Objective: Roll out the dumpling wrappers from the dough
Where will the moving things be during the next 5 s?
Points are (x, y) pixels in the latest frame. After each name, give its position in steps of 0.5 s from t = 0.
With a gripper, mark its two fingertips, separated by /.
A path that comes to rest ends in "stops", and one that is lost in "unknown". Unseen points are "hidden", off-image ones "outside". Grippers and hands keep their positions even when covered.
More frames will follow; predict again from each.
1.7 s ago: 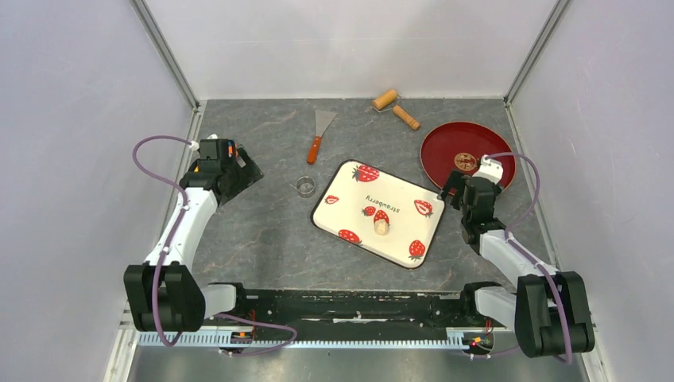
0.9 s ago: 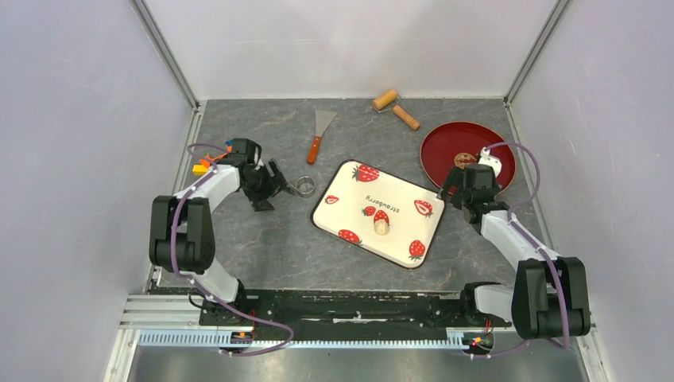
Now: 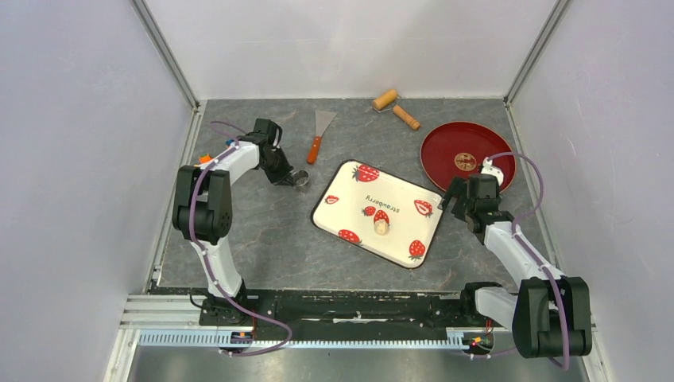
metal ring cutter: (300, 180) (281, 185) (262, 189) (260, 189) (260, 189) (260, 189) (260, 189) (260, 189) (260, 189) hidden hidden
robot's left gripper: (295, 184)/(295, 184) (266, 187)/(266, 187) (246, 192)/(262, 184) (291, 165)/(309, 161) (317, 194)/(333, 192) (312, 217)/(326, 213) (310, 237)/(318, 234) (314, 249)/(317, 248) (303, 244)/(320, 240) (315, 229)/(331, 224) (321, 224)/(337, 219)
robot's right gripper: (444, 202)/(472, 213) (438, 209)/(466, 219) (436, 212)/(463, 221) (428, 209)/(454, 218) (416, 201)/(440, 210) (408, 195)/(431, 202) (407, 198)/(431, 202) (407, 199)/(431, 202) (419, 212)/(447, 213) (413, 171)/(440, 169) (400, 123)/(426, 123)

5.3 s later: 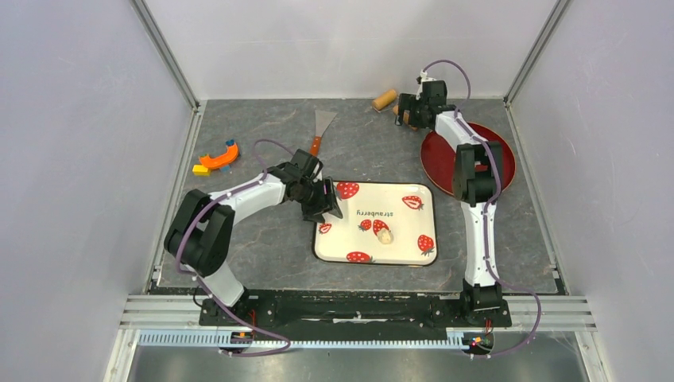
wooden dough roller: (396, 110) (391, 110) (379, 127) (386, 158) (386, 158) (388, 157) (390, 156) (391, 150) (385, 152) (376, 182) (375, 187)
robot's left gripper: (326, 221)/(342, 216) (326, 209)/(341, 203) (324, 202)/(339, 196) (320, 206)/(335, 201) (318, 188)/(333, 184) (314, 162)/(329, 158) (306, 143)/(319, 137) (314, 146)/(328, 141) (335, 163)/(352, 168) (339, 177)/(352, 192) (351, 180)/(358, 194)
robot's right gripper: (397, 121)/(420, 123) (397, 124)/(407, 123) (382, 148)/(388, 147) (382, 167)/(400, 161) (382, 166)/(394, 160) (388, 170)/(400, 165) (394, 168)/(399, 166) (395, 159)/(401, 157) (387, 168)/(393, 166) (379, 197)/(384, 194) (376, 200)/(381, 197)

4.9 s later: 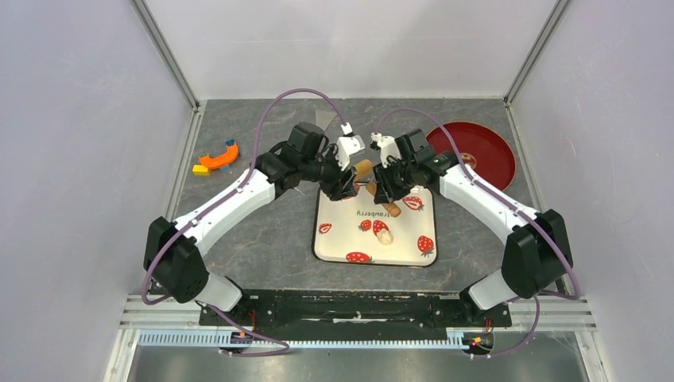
wooden dough roller: (375, 187) (374, 190) (372, 192) (372, 193) stops
robot's left gripper: (350, 179)/(357, 193) (355, 186)/(361, 203) (359, 195)/(361, 203) (361, 203)/(361, 203) (360, 203)/(360, 203) (355, 204)/(355, 204) (353, 203)/(353, 203) (350, 201)/(352, 205) (344, 180)/(353, 189) (354, 198)/(360, 205) (357, 207)/(358, 208)
robot's right gripper: (376, 200)/(381, 197) (375, 201)/(380, 198) (375, 201)/(380, 198) (376, 204)/(381, 202) (375, 204)/(382, 201) (370, 206)/(384, 201) (365, 213)/(378, 207) (368, 216)/(373, 213) (375, 213)/(381, 209) stops

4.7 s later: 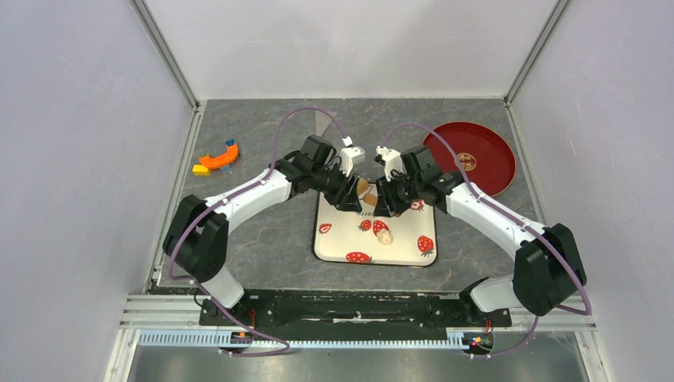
wooden dough roller: (371, 197) (368, 197) (352, 187) (329, 173) (324, 177) (323, 178) (322, 180) (321, 181) (322, 181) (327, 188) (340, 196)
robot's left gripper: (355, 203)/(362, 210) (356, 206)/(356, 206) (333, 193)/(333, 193) (314, 183)/(314, 183) (309, 188)/(309, 188) (307, 189)/(307, 189) (302, 188)/(302, 188) (302, 188)/(302, 188) (300, 188)/(300, 188) (290, 176)/(318, 188) (324, 196)/(346, 202)
robot's right gripper: (375, 212)/(380, 208) (374, 214)/(381, 210) (362, 184)/(382, 178) (357, 171)/(368, 172) (337, 180)/(347, 185) (330, 184)/(339, 192) (322, 183)/(329, 190) (318, 179)/(323, 186) (318, 180)/(321, 184) (324, 190)/(329, 192) (344, 202)/(350, 201)

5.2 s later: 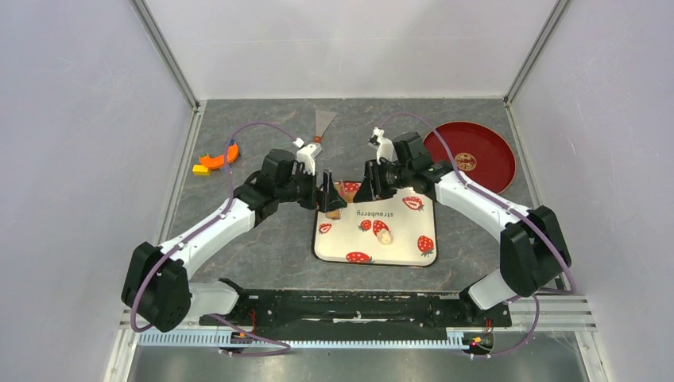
wooden dough roller: (348, 198) (347, 195) (345, 195) (340, 196) (338, 196) (337, 197) (337, 197) (337, 197) (341, 200) (356, 196) (375, 184)
robot's left gripper: (328, 199)/(346, 204) (342, 209)/(351, 212) (342, 212)/(342, 212) (334, 213)/(334, 213) (330, 212)/(330, 212) (330, 214)/(330, 214) (328, 213)/(328, 213) (328, 213)/(328, 213) (324, 208)/(338, 213) (314, 205)/(339, 206) (300, 221)/(321, 215)
robot's right gripper: (354, 200)/(360, 198) (354, 195)/(359, 194) (352, 193)/(358, 193) (347, 190)/(355, 192) (346, 197)/(355, 200) (342, 199)/(350, 202) (341, 199)/(350, 202) (342, 198)/(348, 201) (346, 203)/(351, 205) (360, 200)/(366, 200) (385, 183)/(391, 183)

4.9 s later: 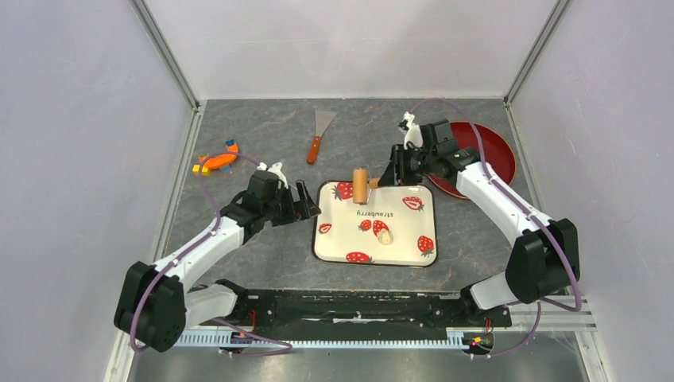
wooden dough roller: (373, 184) (382, 186) (390, 187) (391, 188) (388, 206) (386, 216) (384, 220) (381, 222) (380, 223) (383, 223) (385, 222)
robot's left gripper: (297, 216)/(319, 211) (314, 230)/(325, 226) (319, 226)/(319, 226) (305, 232)/(305, 232) stops
robot's right gripper: (379, 184)/(385, 184) (393, 188)/(400, 188) (395, 186)/(402, 185) (396, 184)/(403, 183) (392, 203)/(399, 201) (386, 211)/(394, 208) (383, 216)/(390, 213) (380, 221)/(387, 218) (382, 221)/(389, 217) (381, 223)/(389, 219) (390, 223)/(398, 219)

